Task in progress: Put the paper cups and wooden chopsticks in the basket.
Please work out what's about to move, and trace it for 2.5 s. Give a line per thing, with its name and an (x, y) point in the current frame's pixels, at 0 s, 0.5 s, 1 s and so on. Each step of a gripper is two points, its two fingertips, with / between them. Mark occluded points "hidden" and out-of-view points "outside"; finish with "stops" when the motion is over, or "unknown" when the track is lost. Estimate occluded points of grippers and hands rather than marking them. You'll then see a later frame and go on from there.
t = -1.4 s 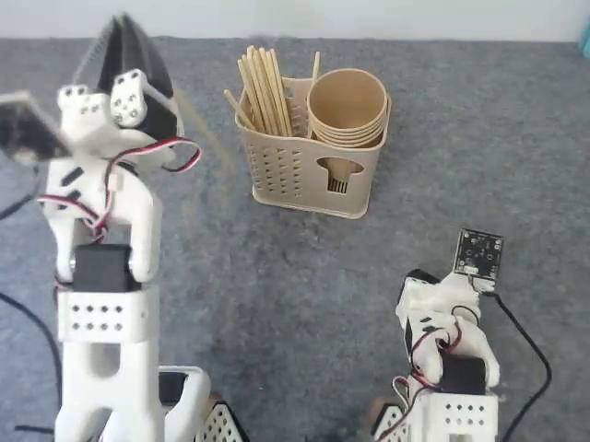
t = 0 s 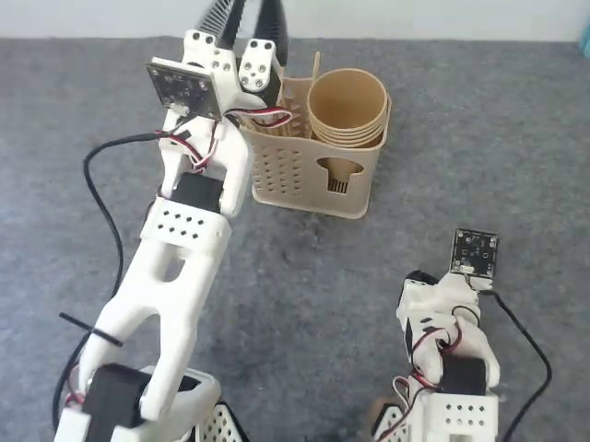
left gripper: (240, 0)/(272, 0) (206, 60)/(237, 59) (142, 141)/(150, 140) (156, 208)/(163, 208) (176, 275)/(182, 275) (182, 293)/(188, 293)

